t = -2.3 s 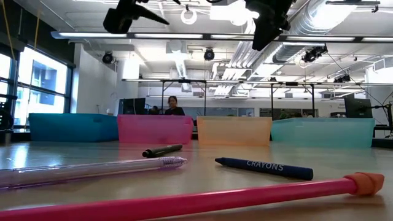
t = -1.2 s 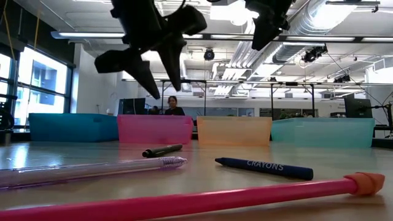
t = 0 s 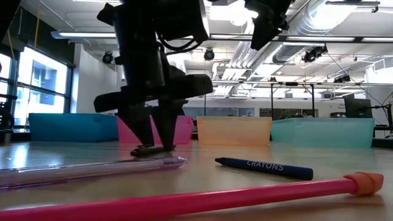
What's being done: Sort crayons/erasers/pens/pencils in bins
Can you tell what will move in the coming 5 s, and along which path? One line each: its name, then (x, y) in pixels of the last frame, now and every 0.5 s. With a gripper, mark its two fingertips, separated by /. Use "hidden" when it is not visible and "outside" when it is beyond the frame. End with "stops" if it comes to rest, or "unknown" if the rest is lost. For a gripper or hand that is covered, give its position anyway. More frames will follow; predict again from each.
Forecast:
black pen: (153, 150) (165, 138) (177, 125) (211, 98) (241, 63) (242, 27) (236, 22) (232, 23) (233, 25) (246, 37) (282, 55)
robot's left gripper: (147, 155)/(162, 156) (148, 159)/(149, 159) (169, 134)/(169, 134) (224, 100)/(225, 100) (252, 54)/(253, 54) (247, 21)/(247, 21) (237, 20)/(237, 19) (234, 21)/(234, 21) (232, 26)/(232, 23) (233, 37)/(231, 25) (234, 53)/(234, 42)
robot's right gripper: (253, 49)/(257, 50) (256, 47)/(259, 48) (268, 29)/(269, 33) (269, 24)/(271, 29) (273, 4)/(276, 12) outside/(268, 2) (240, 3)/(245, 12) (231, 18)/(236, 25) (231, 20)/(232, 21) (238, 28)/(238, 28) (275, 49)/(276, 49)

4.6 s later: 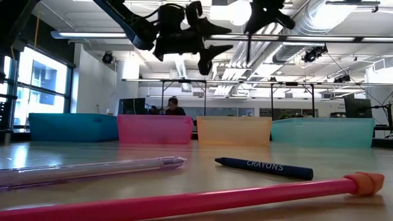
black pen: (250, 41) (290, 58) (303, 99) (310, 116) (311, 124) (300, 139) (297, 142) stops
robot's left gripper: (233, 44)/(231, 31) (234, 54)/(234, 45) (230, 70)/(232, 64) (210, 72)/(213, 69) (174, 76)/(177, 75) (155, 83)/(157, 83) (155, 83)/(157, 83) (167, 78)/(170, 77) stops
robot's right gripper: (245, 34)/(246, 35) (281, 50)/(282, 50) (289, 88)/(290, 88) (299, 111)/(300, 111) (304, 114)/(305, 114) (303, 115)/(311, 114) (286, 91)/(294, 94) (236, 43)/(241, 51) (235, 24)/(240, 35) (268, 18)/(278, 30) outside

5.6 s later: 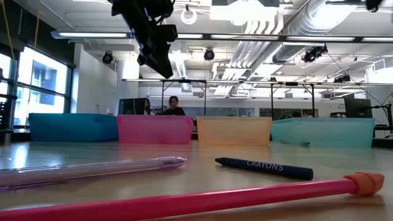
green eraser: hidden hidden hidden hidden hidden hidden hidden hidden (223, 85) (210, 85) (190, 85)
robot's left gripper: (168, 78)/(171, 76) (168, 78)/(171, 76) (168, 78)/(171, 76) (168, 78)/(171, 76) (168, 78)/(171, 76) (168, 78)/(171, 76) (156, 83)/(158, 81) (149, 81)/(149, 77) (141, 80)/(141, 77) (134, 65)/(134, 63) (130, 65)/(131, 62)
robot's right gripper: (377, 6)/outside outside outside outside outside outside outside outside (258, 80)/(273, 86) (190, 78)/(199, 82) (164, 74)/(170, 78)

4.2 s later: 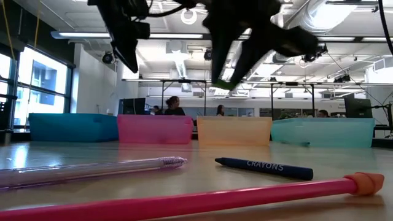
green eraser: (223, 85) (202, 85) (181, 85) (174, 94) (175, 109) hidden hidden hidden hidden hidden hidden
robot's left gripper: (136, 74)/(137, 72) (132, 64)/(133, 62) (130, 65)/(131, 62) (130, 65)/(131, 62) (130, 65)/(131, 63) (129, 66)/(131, 63) (117, 78)/(121, 74) (123, 71)/(124, 65) (117, 63)/(120, 55) (110, 70)/(116, 61) (108, 64)/(116, 45)
robot's right gripper: (220, 82)/(232, 87) (172, 75)/(179, 79) (168, 77)/(173, 80) (169, 101)/(174, 103) (173, 109)/(179, 110) (173, 106)/(184, 110) (197, 99)/(208, 99) (224, 92)/(232, 91) (255, 78)/(263, 80) (268, 62)/(274, 66) (269, 63)/(274, 65)

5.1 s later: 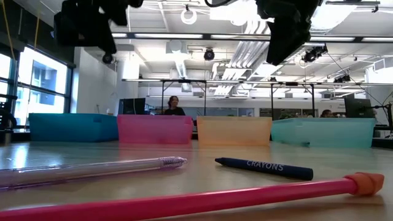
translucent purple pen: (89, 171) (89, 171) (89, 171) (89, 171) (89, 171) (89, 171) (89, 171) (89, 171) (89, 170) (89, 169) (105, 157)
robot's left gripper: (114, 54)/(122, 30) outside outside outside (135, 11)/outside (103, 55)/(112, 42) (104, 70)/(118, 53) (97, 98)/(110, 81) (81, 176)/(92, 173) (92, 192)/(94, 194) (110, 173)/(111, 173)
robot's right gripper: (269, 63)/(274, 65) (272, 64)/(277, 67) (273, 65)/(277, 67) (273, 65)/(277, 67) (273, 65)/(277, 67) (273, 65)/(277, 67) (272, 64)/(277, 67) (272, 64)/(277, 67) (271, 64)/(276, 66) (275, 59)/(280, 62) (285, 35)/(287, 43)

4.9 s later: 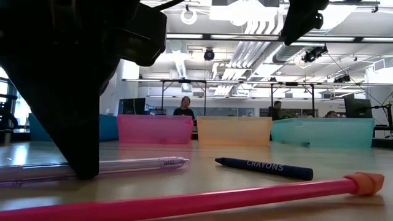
translucent purple pen: (91, 168) (160, 114) (201, 81) hidden hidden hidden hidden hidden (267, 11) (276, 51) (296, 74)
robot's left gripper: (103, 185)/(104, 186) (165, 123)/(166, 122) (223, 70)/(224, 69) (264, 28)/(265, 27) outside outside outside outside (250, 36)/(250, 25) (231, 69)/(233, 63) (221, 81)/(224, 77)
robot's right gripper: (283, 38)/(286, 45) (293, 26)/(293, 35) outside/(293, 5) outside outside outside outside outside (263, 5)/(264, 6) (269, 46)/(270, 46) (286, 65)/(287, 65)

